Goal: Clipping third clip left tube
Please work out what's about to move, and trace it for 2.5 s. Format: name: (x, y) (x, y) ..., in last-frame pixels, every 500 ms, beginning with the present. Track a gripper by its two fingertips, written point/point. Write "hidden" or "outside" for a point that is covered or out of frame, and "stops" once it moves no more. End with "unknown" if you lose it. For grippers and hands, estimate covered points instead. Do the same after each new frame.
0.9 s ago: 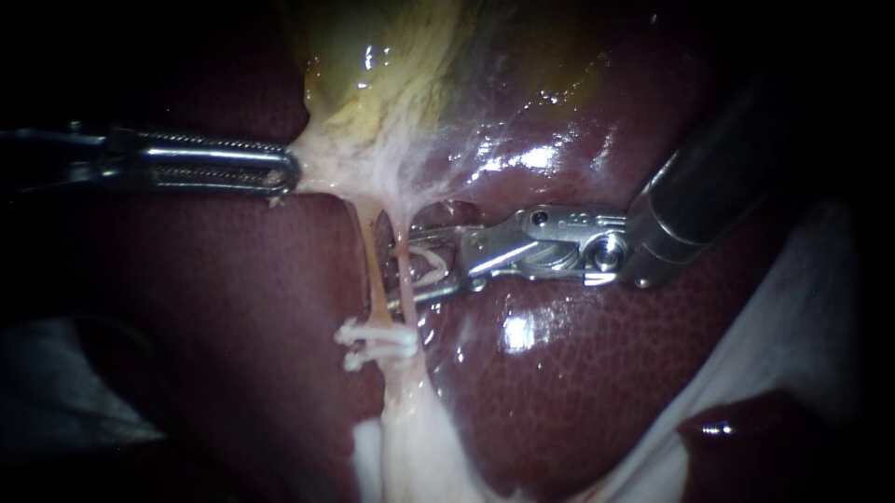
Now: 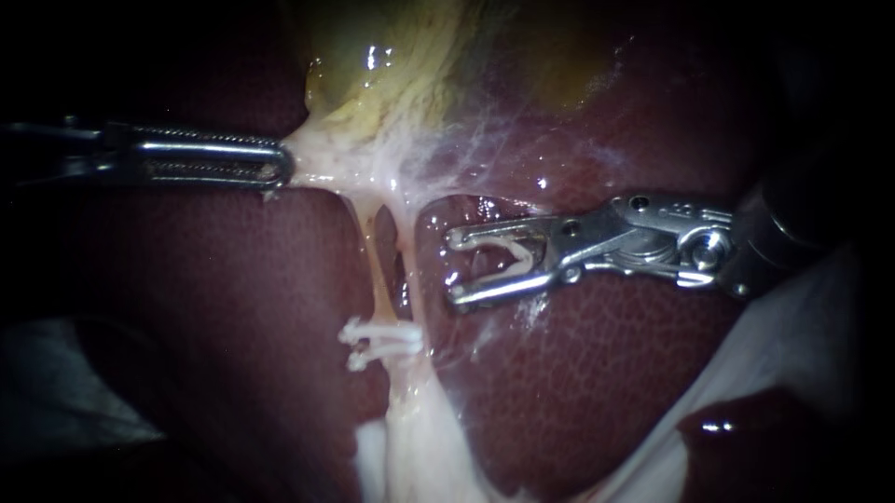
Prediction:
white surgical clip: (496, 261) (443, 279) (428, 270) (402, 273) (378, 278) (364, 278)
right gripper: (449, 239)/(452, 300) (397, 256)/(396, 321) (390, 247)/(383, 306) (354, 252)/(360, 308) (327, 257)/(333, 315) (311, 260)/(315, 312)

